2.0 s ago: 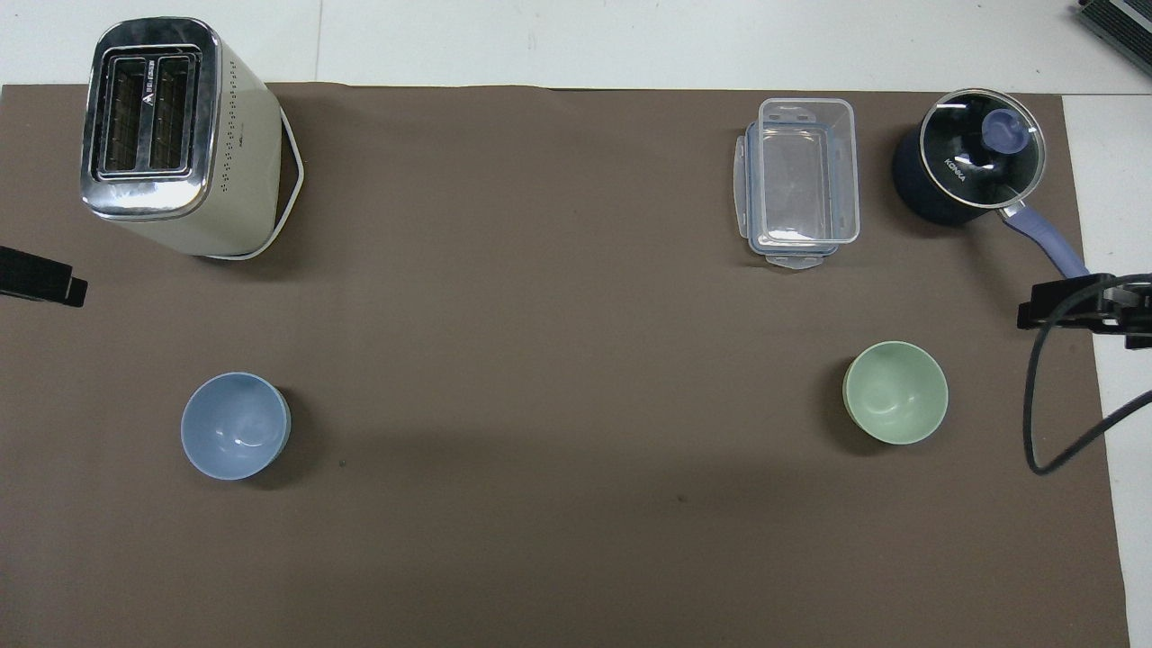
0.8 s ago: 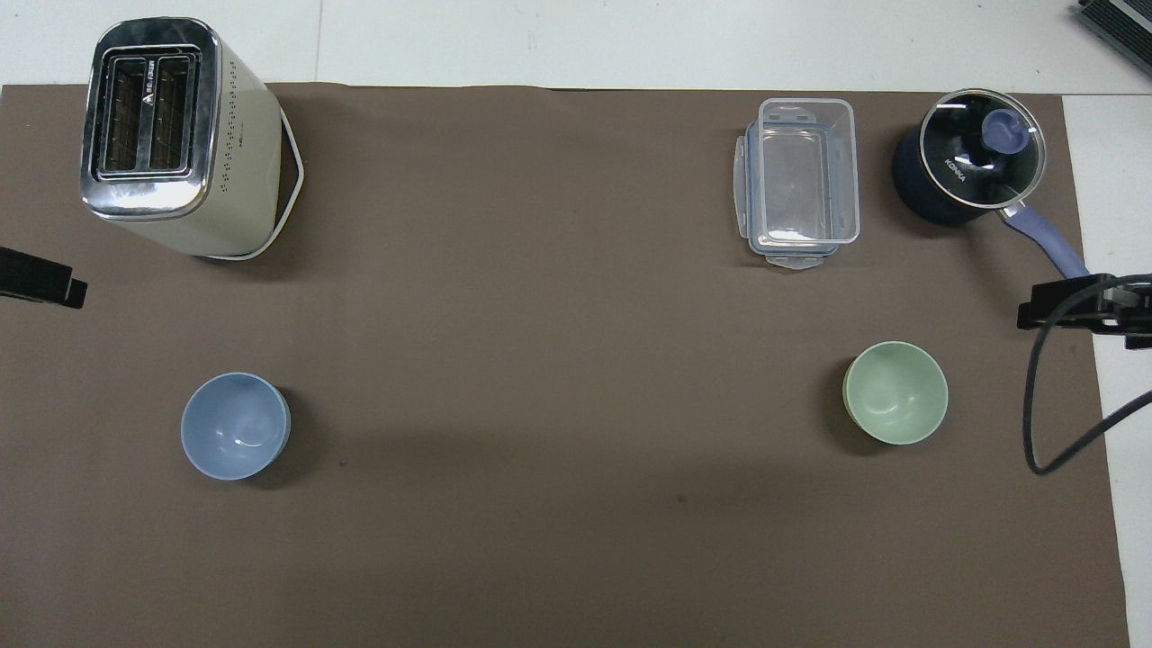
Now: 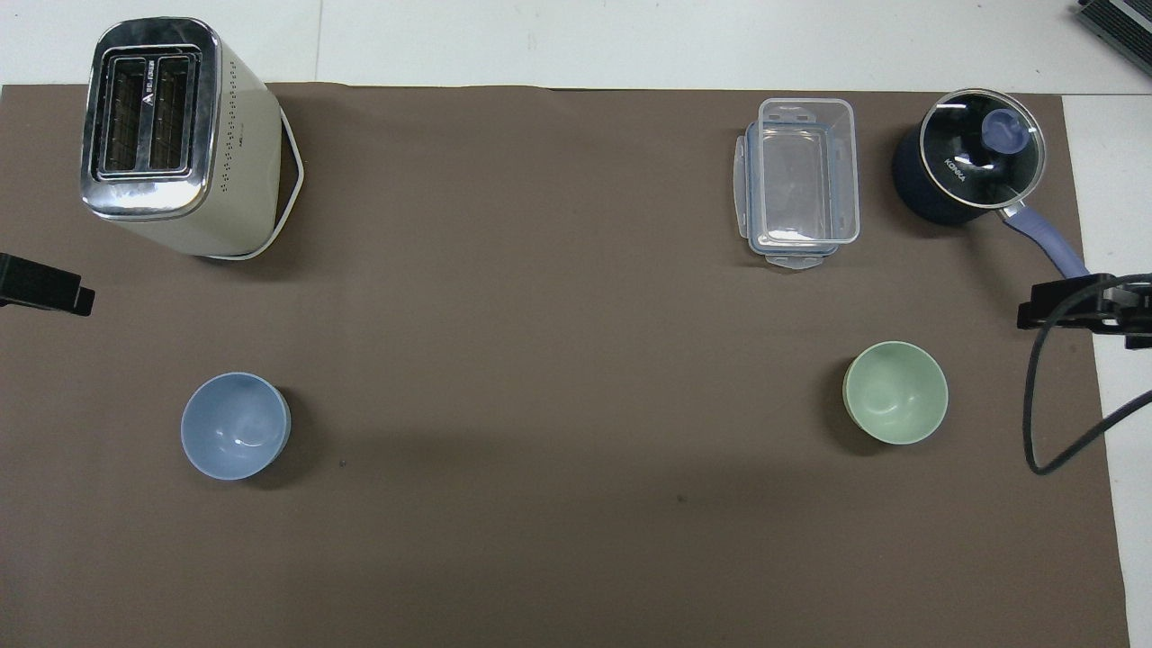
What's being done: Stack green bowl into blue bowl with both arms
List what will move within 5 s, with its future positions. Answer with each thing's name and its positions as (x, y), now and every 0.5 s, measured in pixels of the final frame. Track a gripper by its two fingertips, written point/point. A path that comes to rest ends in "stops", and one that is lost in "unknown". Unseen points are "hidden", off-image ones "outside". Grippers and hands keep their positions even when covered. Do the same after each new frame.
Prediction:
blue bowl: (236, 427) (236, 427) (236, 427) (236, 427) (236, 427) (236, 427) (236, 427) (234, 424) (234, 423) (267, 419) (364, 420)
robot's left gripper: (79, 300)/outside (80, 305)/outside (82, 305)/outside (70, 314)/outside (169, 350)/(96, 350) (193, 387)/(133, 390) (189, 410)/(155, 414) (184, 422)/(179, 423) (183, 425)/(180, 425) (232, 415)/(229, 415) (385, 426)/(382, 427)

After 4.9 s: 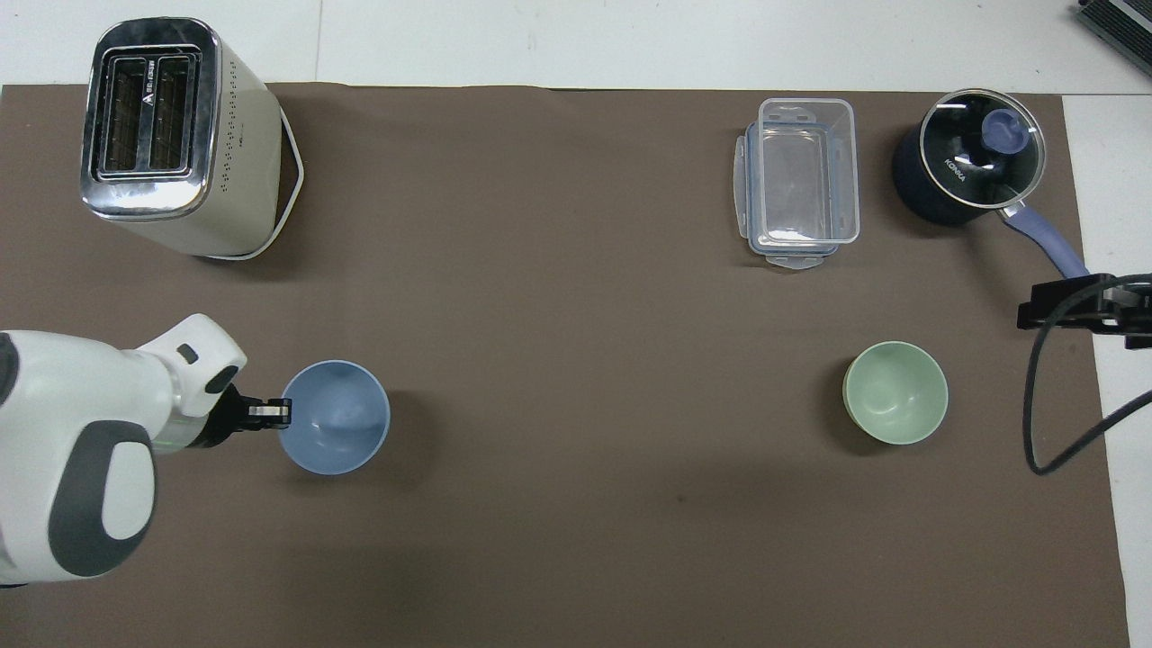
blue bowl: (335, 418) (467, 430) (580, 428) stops
robot's left gripper: (344, 422)/(342, 422) (482, 441)/(479, 441) (533, 434)/(530, 434) (543, 434)/(521, 438) (513, 406)/(444, 412) (303, 348)/(216, 342) (158, 322)/(57, 309) (161, 315)/(62, 303) (125, 307)/(25, 296) (138, 308)/(39, 294) (126, 331)/(26, 319)
robot's right gripper: (1129, 334)/(1026, 316) (1129, 334)/(1026, 316) (1129, 334)/(1026, 316) (1129, 334)/(1026, 316) (1129, 334)/(1026, 316) (1129, 334)/(1026, 316) (1129, 334)/(1026, 316) (1129, 334)/(1026, 316) (1133, 335)/(1031, 316) (1120, 339)/(1021, 331) (1004, 346)/(927, 348)

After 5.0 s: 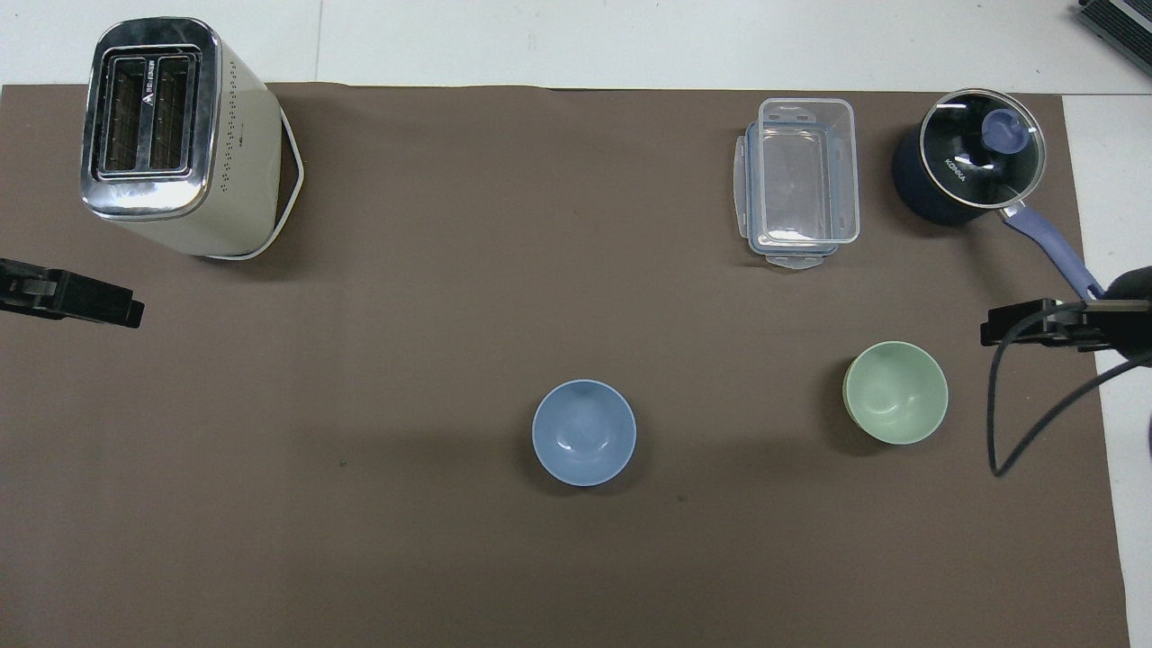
green bowl: (895, 392) (895, 392) (895, 392) (895, 392) (901, 382) (854, 378) (723, 387) (627, 397) (605, 400) (593, 418) (584, 426)
robot's right gripper: (1000, 347)/(923, 350) (984, 371)/(919, 381) (970, 384)/(912, 395) (940, 392)/(928, 394) (976, 374)/(973, 375) (893, 366)/(889, 367) (733, 385)/(729, 385) (690, 396)/(687, 396) (658, 400)/(654, 400) (647, 417)/(643, 417) (638, 422)/(634, 422)

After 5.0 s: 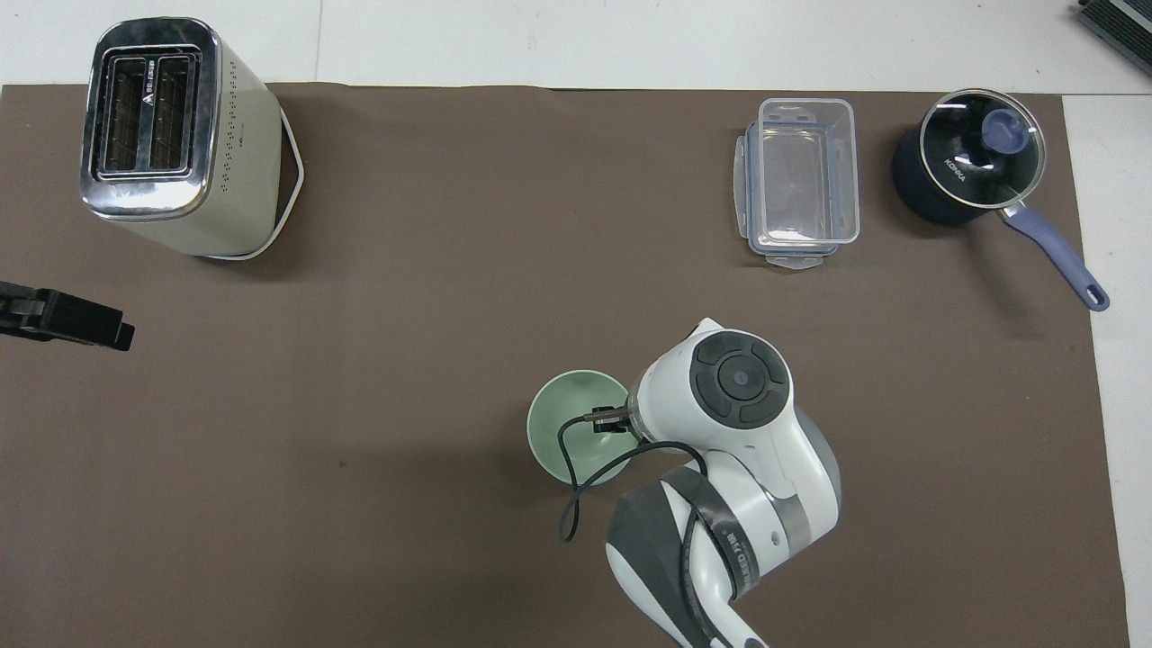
robot's right gripper: (637, 423)/(633, 423) (634, 428)/(631, 428) (632, 425)/(629, 425) (630, 429)/(626, 429) (635, 432)/(625, 433) (661, 408)/(614, 411) (769, 355)/(696, 353) (940, 343)/(859, 332) (1074, 325)/(980, 304) (1141, 327)/(1035, 311) outside/(1093, 322)

